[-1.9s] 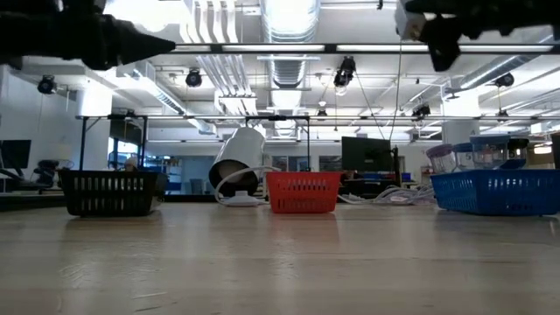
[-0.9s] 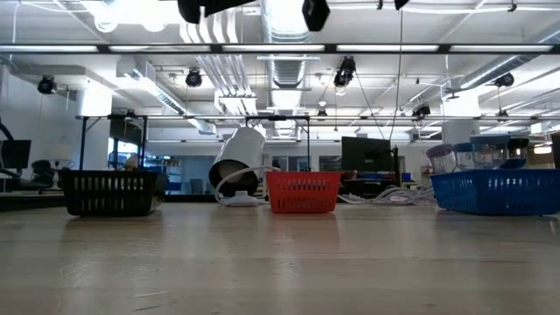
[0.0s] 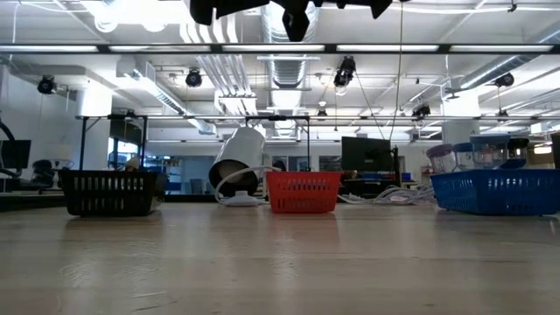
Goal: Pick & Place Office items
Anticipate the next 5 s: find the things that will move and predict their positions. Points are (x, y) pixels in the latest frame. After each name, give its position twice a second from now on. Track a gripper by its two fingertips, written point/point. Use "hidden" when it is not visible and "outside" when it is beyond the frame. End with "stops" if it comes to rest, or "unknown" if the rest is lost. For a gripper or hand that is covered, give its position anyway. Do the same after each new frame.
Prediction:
small white box: hidden hidden hidden hidden hidden hidden hidden (258, 2) (259, 3) (260, 6) (260, 20)
robot's left gripper: outside outside outside outside outside outside outside outside/(264, 4) (258, 2)/(261, 15) outside/(260, 16) outside
robot's right gripper: outside outside outside outside/(251, 5) outside/(251, 10) outside/(252, 8) outside/(255, 15) outside/(252, 16) (253, 3)/(252, 19) (253, 6)/(253, 23) (255, 25)/(256, 39)

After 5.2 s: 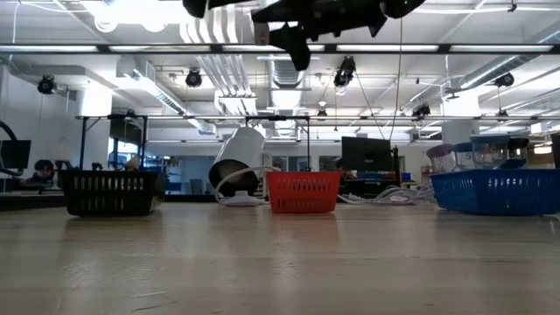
small white box: (260, 27) (252, 24) (211, 73) (155, 136) (135, 167) (123, 178) stops
robot's left gripper: outside outside/(257, 4) outside outside outside (128, 2)/(128, 2) (123, 31)/(123, 31) (126, 56)/(126, 56) (127, 74)/(127, 74) stops
robot's right gripper: (255, 20)/(255, 35) (250, 11)/(250, 27) (211, 66)/(211, 78) (148, 129)/(151, 136) (134, 152)/(140, 163) (173, 40)/(172, 58) outside (438, 3)/(438, 3) (446, 54)/(446, 54) (441, 69)/(441, 69) (438, 75)/(438, 75)

